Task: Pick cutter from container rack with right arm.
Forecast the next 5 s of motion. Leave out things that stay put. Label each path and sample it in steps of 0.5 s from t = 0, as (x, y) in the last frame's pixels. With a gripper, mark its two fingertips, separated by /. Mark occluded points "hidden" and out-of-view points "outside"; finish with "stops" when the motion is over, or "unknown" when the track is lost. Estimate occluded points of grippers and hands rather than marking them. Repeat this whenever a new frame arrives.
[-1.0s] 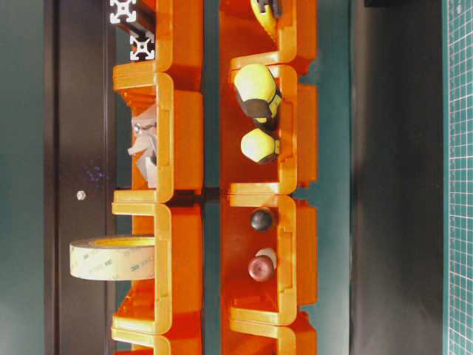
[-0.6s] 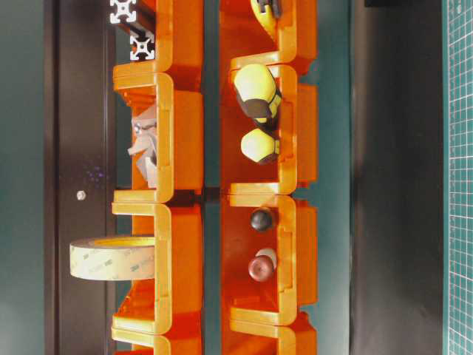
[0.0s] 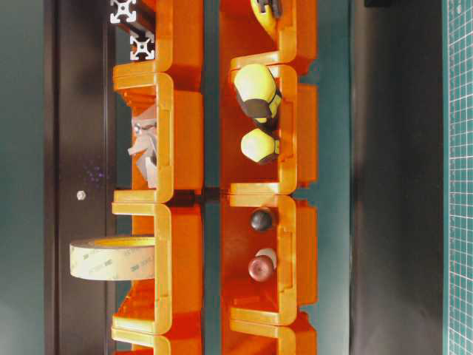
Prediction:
yellow utility cutter: (266, 12) (266, 12) (266, 12) (266, 12) (266, 12) (265, 13) (265, 15) (265, 17) (265, 18) (406, 140) (433, 196)
black robot gripper: outside outside outside outside outside (247, 8)/(284, 7) (256, 8)/(278, 13) outside outside (365, 146)/(415, 140) (410, 207)/(449, 200)

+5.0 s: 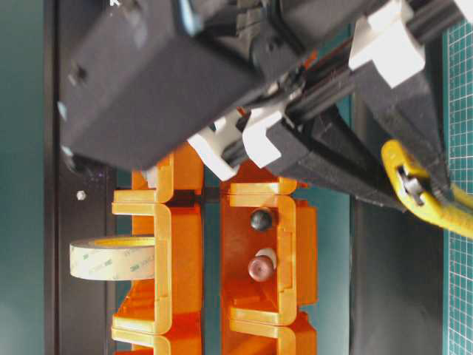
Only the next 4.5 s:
black robot gripper: (411, 208)/(449, 201) outside outside outside (330, 81)/(367, 54) outside outside outside outside outside

